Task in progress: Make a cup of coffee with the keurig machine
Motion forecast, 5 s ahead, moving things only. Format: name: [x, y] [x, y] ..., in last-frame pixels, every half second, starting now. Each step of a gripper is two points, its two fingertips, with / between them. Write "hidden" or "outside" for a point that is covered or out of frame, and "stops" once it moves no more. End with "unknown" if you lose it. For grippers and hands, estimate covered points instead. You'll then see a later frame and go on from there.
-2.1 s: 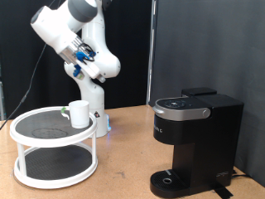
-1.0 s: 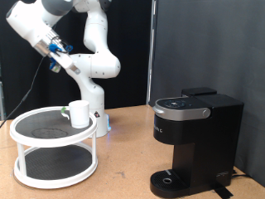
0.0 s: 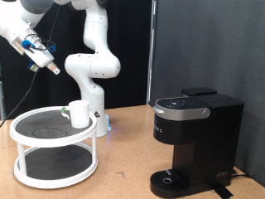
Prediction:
white mug with green-taped handle: [78, 114] [78, 114] [78, 114] [78, 114] [78, 114] [78, 114] [78, 114] [78, 113] [78, 108] [77, 98] [81, 95]
gripper: [58, 73]/[58, 73] [59, 75]/[59, 75] [61, 82]/[61, 84] [62, 95]/[60, 101] [66, 105]/[62, 110] [69, 107]/[66, 112] [69, 109]/[68, 113] [68, 111]/[68, 112] [68, 109]/[68, 109] [67, 97]/[66, 98] [68, 95]/[68, 95]

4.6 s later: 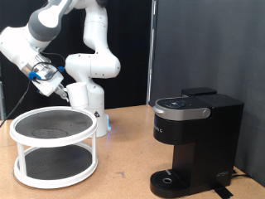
white mug with green-taped handle: [77, 96] [82, 95] [98, 98] [110, 104] [115, 108] [119, 117] [122, 134] [126, 150] [135, 158] [146, 160] [152, 160]
gripper: [66, 96]/[66, 96] [70, 95]/[70, 95] [88, 97]/[88, 97] [101, 103]/[101, 103] [105, 107]/[105, 107] [108, 113]/[108, 113] [113, 129]/[113, 129] [117, 144]/[117, 144] [125, 152]/[125, 152] [136, 155]/[136, 155] [142, 156]/[142, 156]

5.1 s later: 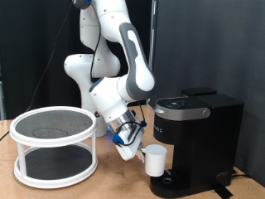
white mug with green-taped handle: [154, 160] [156, 163] [158, 164] [161, 165] [161, 169] stops
gripper: [143, 156]/[143, 156] [145, 158]/[145, 158] [149, 159]/[149, 159] [150, 160]/[150, 160] [151, 157]/[149, 163] [145, 155]/[141, 167] [135, 151]/[132, 164] [134, 150]/[131, 162] [134, 147]/[132, 159] [138, 132]/[137, 142] [141, 112]/[140, 122]

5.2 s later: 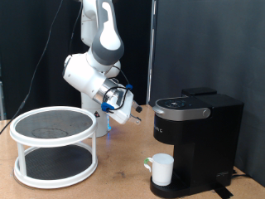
gripper: [141, 112]/[140, 121] [145, 94]/[143, 102] [147, 72]/[145, 78] [150, 65]/[150, 68] [159, 62]/[166, 62] [162, 63]/[170, 63] [161, 64]/[176, 64] [168, 71]/[184, 72] [171, 77]/[188, 79] [172, 85]/[183, 87] [175, 92]/[176, 92]

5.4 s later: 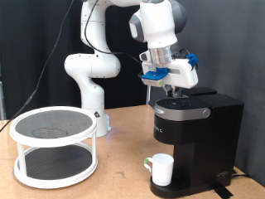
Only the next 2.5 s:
gripper: [173, 96]/[173, 96] [173, 102]/[173, 102] [175, 102]/[175, 102] stops

